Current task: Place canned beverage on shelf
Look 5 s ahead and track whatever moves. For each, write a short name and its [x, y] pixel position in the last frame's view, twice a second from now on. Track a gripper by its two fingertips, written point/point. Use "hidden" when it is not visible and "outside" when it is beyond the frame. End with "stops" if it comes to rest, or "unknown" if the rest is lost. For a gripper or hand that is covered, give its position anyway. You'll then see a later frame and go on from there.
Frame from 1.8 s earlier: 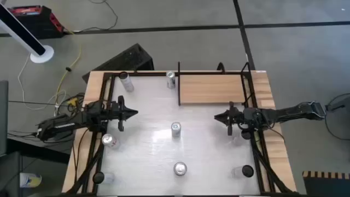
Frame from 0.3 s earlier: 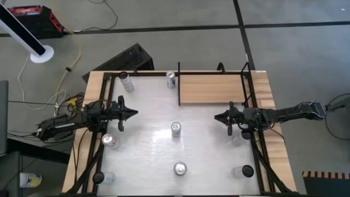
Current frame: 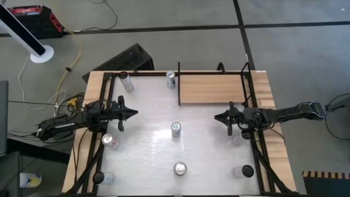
robot's left gripper: [138, 112]/[138, 112] [138, 112]/[138, 112] [138, 112]/[138, 112] [137, 107]/[137, 107] [136, 101]/[136, 101] [133, 97]/[133, 97] [133, 100]/[135, 106] [120, 119]/[120, 126] [109, 132]/[109, 140] [110, 130]/[110, 138] [110, 130]/[110, 141]
robot's right gripper: [214, 118]/[215, 116] [214, 118]/[215, 116] [214, 118]/[215, 116] [214, 118]/[215, 116] [214, 113]/[214, 111] [216, 109]/[216, 107] [219, 105]/[219, 103] [219, 105]/[220, 103] [220, 105]/[220, 102] [220, 103]/[221, 101] [220, 102]/[221, 99]

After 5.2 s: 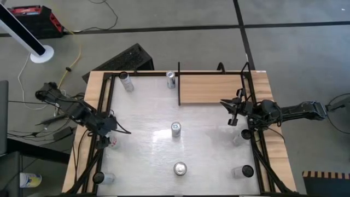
silver Diet Coke can: [110, 142] [110, 142] hidden hidden [125, 134] [142, 125] [147, 121] [151, 118] [154, 115] stops
robot's left gripper: [111, 133]/[111, 144] [112, 134]/[110, 146] [110, 135]/[107, 147] [112, 135]/[108, 147] [124, 128]/[121, 138] [146, 109]/[144, 119] [151, 107]/[149, 116] [152, 108]/[149, 118] [146, 106]/[145, 117] [145, 93]/[146, 105] [147, 99]/[148, 111]
robot's right gripper: [220, 102]/[221, 99] [220, 102]/[221, 99] [220, 102]/[221, 99] [220, 100]/[221, 98] [221, 99]/[222, 97] [219, 99]/[220, 96] [219, 103]/[220, 101] [219, 104]/[220, 101] [219, 103]/[220, 101] [208, 102]/[208, 99] [178, 101]/[180, 92]

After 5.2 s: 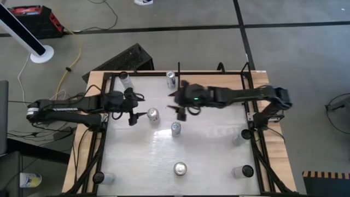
silver Diet Coke can: [154, 115] [154, 115] [154, 115] [154, 115] [154, 115] [154, 115] [154, 115] [155, 115] [157, 114] [168, 102] [182, 86]
robot's right gripper: [167, 107]/[168, 96] [153, 121]/[153, 111] [152, 119]/[152, 108] [152, 117]/[153, 103] [152, 119]/[153, 106] [151, 118]/[152, 105] [152, 119]/[153, 106] [152, 118]/[153, 108] [155, 117]/[155, 108] [167, 105]/[166, 95] [191, 81]/[190, 72]

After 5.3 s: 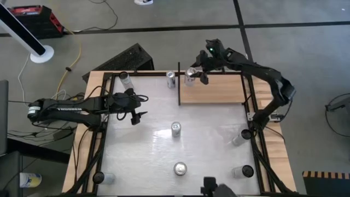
robot's left gripper: [145, 100]/[148, 112] [145, 100]/[148, 112] [145, 100]/[148, 111] [145, 100]/[148, 112] [145, 101]/[148, 112] [149, 105]/[149, 117] [152, 109]/[151, 121] stops
robot's right gripper: [189, 76]/[190, 68] [189, 73]/[190, 66] [188, 73]/[189, 66] [188, 74]/[189, 66] [191, 71]/[193, 61] [191, 121]/[187, 108] [180, 168]/[181, 151] [177, 174]/[180, 159] [178, 174]/[181, 160] [178, 176]/[181, 161] [177, 176]/[180, 162]

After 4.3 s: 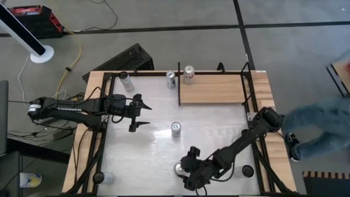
silver Diet Coke can: [180, 169] [180, 169] [181, 165] [198, 140] [199, 109] [195, 98] [192, 94] [190, 91] stops
robot's left gripper: [152, 110]/[150, 122] [152, 110]/[151, 122] [152, 110]/[150, 122] [152, 110]/[150, 123] [152, 108]/[151, 120] [153, 107]/[152, 120] [153, 107]/[152, 120] [153, 107]/[152, 120] [153, 107]/[152, 120] [157, 113]/[154, 125] [177, 126]/[173, 139]
robot's right gripper: [178, 176]/[181, 161] [177, 177]/[180, 162] [177, 172]/[180, 159] [195, 144]/[199, 131] [194, 110]/[197, 99] [188, 93]/[191, 84] [187, 92]/[190, 83] [187, 91]/[190, 82] [187, 87]/[191, 77] [201, 104]/[203, 94] [205, 121]/[207, 107]

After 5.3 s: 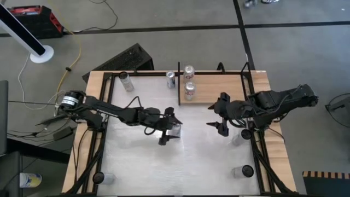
slim silver-blue can: [176, 130] [176, 130] [176, 130] [171, 139] [168, 146] [168, 146] [169, 145] [170, 145] [170, 145] [169, 144] [168, 140]
robot's left gripper: [183, 124]/[180, 137] [180, 121]/[179, 133] [180, 122]/[180, 133] [178, 139]/[174, 146] [173, 147]/[166, 153] [177, 139]/[169, 152] [171, 134]/[172, 148] [170, 134]/[171, 148] [172, 136]/[173, 150] [173, 136]/[174, 149] [176, 133]/[174, 141]

